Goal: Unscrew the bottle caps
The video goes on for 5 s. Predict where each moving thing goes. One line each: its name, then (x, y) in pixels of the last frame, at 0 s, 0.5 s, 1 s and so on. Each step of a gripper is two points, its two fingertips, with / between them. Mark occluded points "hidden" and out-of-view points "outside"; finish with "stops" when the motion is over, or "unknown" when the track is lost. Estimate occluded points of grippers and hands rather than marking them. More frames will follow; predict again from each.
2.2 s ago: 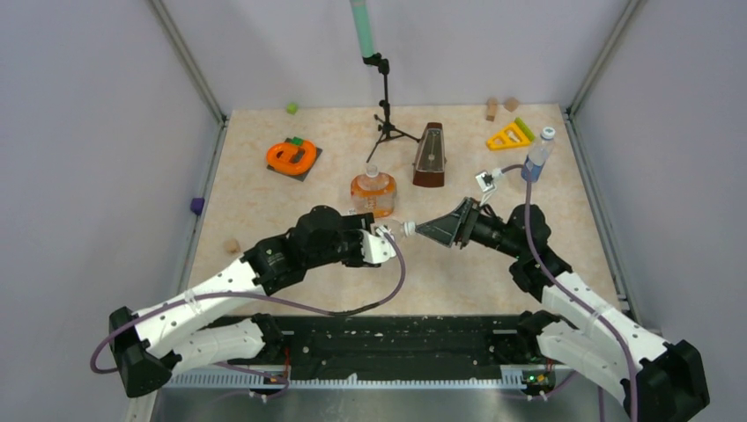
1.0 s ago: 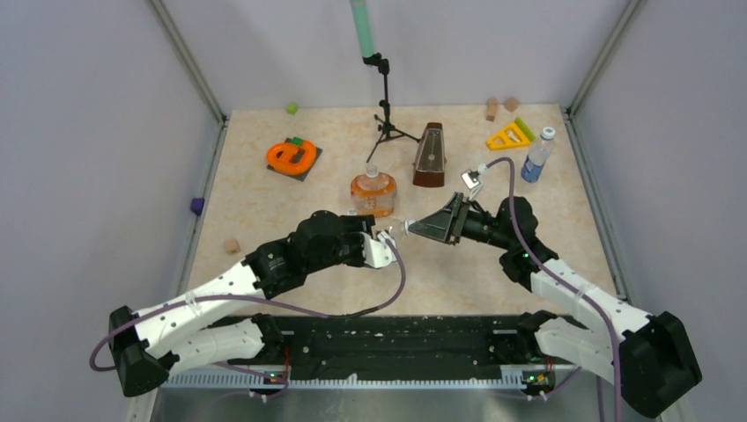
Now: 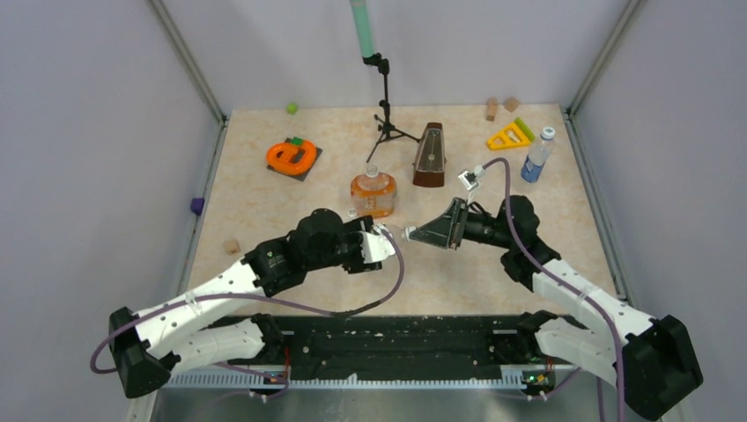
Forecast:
clear plastic bottle: (366, 238) (368, 243) (369, 248) (367, 248) (366, 254) (367, 261) (371, 263) stops
blue and white bottle cap: (409, 233) (410, 233) (412, 232) (407, 233) (405, 243) (404, 249) (408, 254) stops
robot's left gripper: (375, 231)/(380, 255) (383, 244)/(385, 267) (382, 240)/(384, 262) (372, 225)/(379, 249) (369, 238)/(378, 262) (369, 250)/(377, 273) (373, 250)/(379, 272) (377, 249)/(383, 271) stops
robot's right gripper: (410, 234)/(412, 233) (415, 243)/(415, 236) (416, 252)/(415, 236) (417, 253)/(418, 238) (422, 229)/(427, 227) (430, 241)/(432, 242) (422, 252)/(426, 255) (418, 252)/(421, 255) stops

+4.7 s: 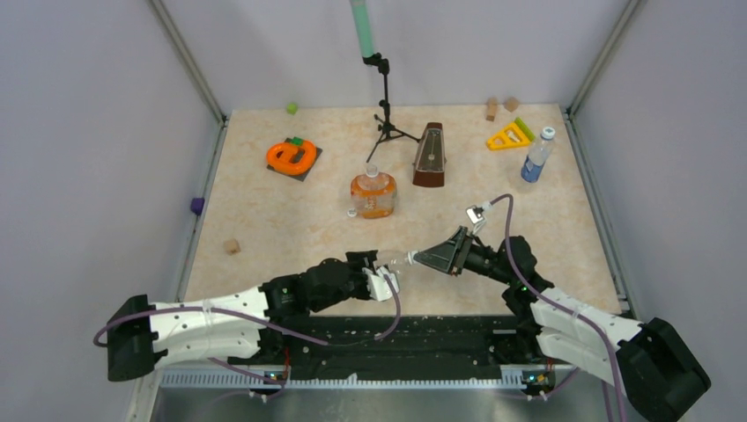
clear plastic bottle: (375, 265) (374, 265) (373, 267) (371, 277) (370, 285) (369, 277) (368, 268) (366, 261) stops
blue and white bottle cap: (412, 258) (411, 258) (411, 261) (407, 261) (406, 266) (405, 256) stops
robot's left gripper: (378, 253)/(385, 275) (378, 254)/(384, 276) (378, 256)/(384, 279) (381, 264)/(385, 287) (386, 279)/(386, 299) (385, 282)/(383, 301) (377, 253)/(381, 276) (372, 248)/(380, 271) stops
robot's right gripper: (415, 255)/(417, 257) (414, 255)/(416, 256) (414, 258)/(415, 259) (409, 261)/(410, 257) (409, 267)/(408, 259) (406, 268)/(405, 260) (404, 259)/(409, 244) (412, 243)/(420, 243) (406, 243)/(413, 243) (404, 245)/(410, 246) (405, 247)/(407, 247)

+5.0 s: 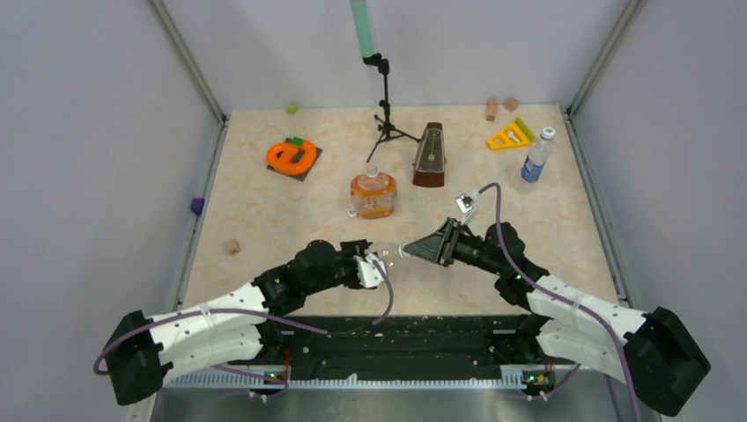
clear plastic bottle: (365, 255) (364, 262) (365, 280) (366, 281) (366, 256) (364, 252) (365, 250) (365, 251) (364, 255) (363, 268) (364, 277)
blue and white bottle cap: (404, 251) (402, 253) (398, 260) (404, 261) (399, 232) (401, 242) (403, 244) (402, 246) (399, 248) (395, 250) (393, 255)
robot's left gripper: (373, 245)/(379, 268) (374, 254)/(380, 276) (376, 270)/(378, 291) (379, 273)/(380, 294) (375, 242)/(382, 264) (371, 239)/(379, 262) (371, 238)/(379, 260) (372, 239)/(379, 261) (370, 245)/(377, 267) (371, 257)/(377, 279) (373, 269)/(377, 290)
robot's right gripper: (405, 247)/(407, 247) (402, 252)/(405, 249) (398, 262)/(398, 255) (400, 268)/(399, 256) (402, 268)/(404, 245) (412, 239)/(420, 235) (408, 240)/(415, 240) (405, 243)/(410, 243) (402, 248)/(405, 247) (396, 253)/(399, 249) (395, 258)/(397, 252)

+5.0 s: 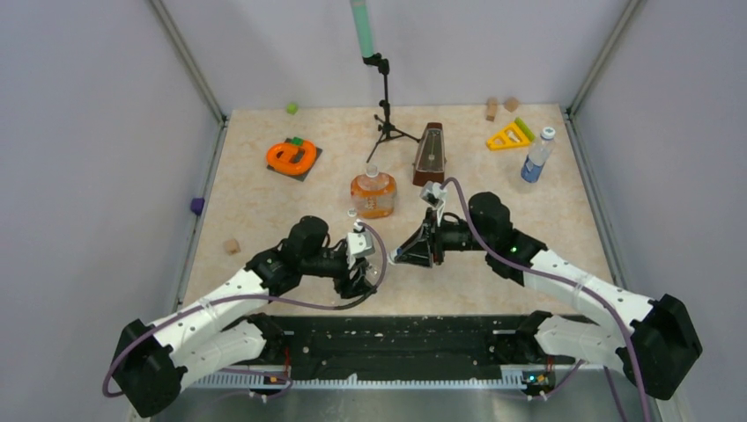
clear plastic bottle: (364, 277) (366, 265) (365, 256) (361, 250) (360, 250) (359, 251) (358, 254) (358, 269) (360, 295) (364, 291) (367, 280)
blue and white bottle cap: (393, 255) (397, 241) (400, 238) (397, 237) (396, 242) (394, 244) (392, 247) (391, 252) (392, 266) (399, 263) (404, 258)
robot's left gripper: (373, 269)/(377, 289) (374, 258)/(380, 279) (372, 241)/(381, 262) (365, 236)/(375, 257) (366, 237)/(375, 258) (365, 238)/(373, 259) (362, 241)/(371, 262) (370, 260)/(375, 281) (375, 287)/(374, 306) (379, 281)/(378, 300) (382, 275)/(382, 295)
robot's right gripper: (395, 258)/(397, 252) (394, 259)/(398, 248) (400, 259)/(409, 245) (411, 242)/(418, 239) (402, 239)/(408, 240) (397, 242)/(402, 243) (395, 246)/(398, 246) (394, 250)/(396, 246) (395, 268)/(394, 261) (400, 267)/(399, 260) (402, 262)/(402, 255)

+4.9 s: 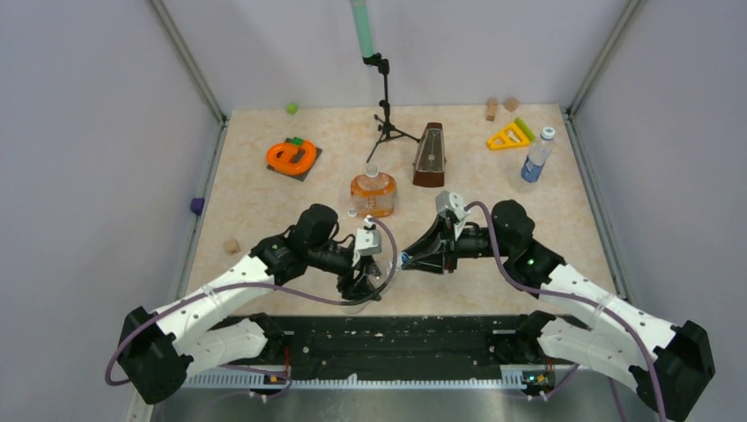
clear plastic bottle: (366, 283) (366, 266) (348, 243) (325, 233) (316, 228) (308, 223) (307, 223) (318, 229) (345, 245) (364, 258) (369, 269)
blue and white bottle cap: (404, 259) (405, 250) (412, 230) hidden hidden hidden hidden hidden (362, 242) hidden hidden
robot's left gripper: (381, 275)/(381, 296) (373, 254)/(379, 275) (349, 232)/(363, 251) (326, 220)/(344, 236) (316, 218)/(336, 230) (304, 217)/(326, 226) (303, 217)/(325, 227) (312, 219)/(333, 231) (349, 237)/(363, 255) (373, 252)/(381, 270) (380, 260)/(386, 279)
robot's right gripper: (402, 263)/(401, 256) (405, 255)/(406, 248) (415, 229)/(419, 225) (410, 230)/(415, 229) (386, 235)/(392, 233) (362, 243)/(367, 241) (358, 243)/(369, 239) (362, 241)/(376, 237) (393, 237)/(402, 233) (395, 246)/(404, 241) (389, 251)/(399, 245)

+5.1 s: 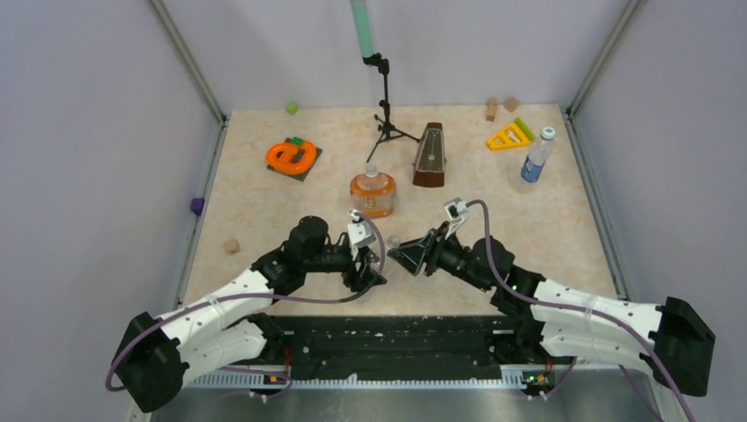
clear plastic bottle: (369, 270) (370, 274) (370, 276) (372, 263) (382, 246) (397, 229) (392, 229) stops
robot's left gripper: (380, 261)/(386, 280) (383, 266)/(388, 285) (380, 267)/(386, 286) (365, 246)/(380, 272) (341, 230)/(366, 254) (314, 225)/(345, 239) (299, 224)/(333, 232) stops
robot's right gripper: (389, 250)/(398, 245) (388, 248)/(396, 243) (387, 247)/(392, 243) (384, 236)/(390, 233) (388, 221)/(396, 218) (394, 209)/(404, 206) (386, 201)/(396, 198) (384, 201)/(395, 199) (379, 204)/(397, 200) (375, 205)/(398, 199) (424, 190)/(451, 188)

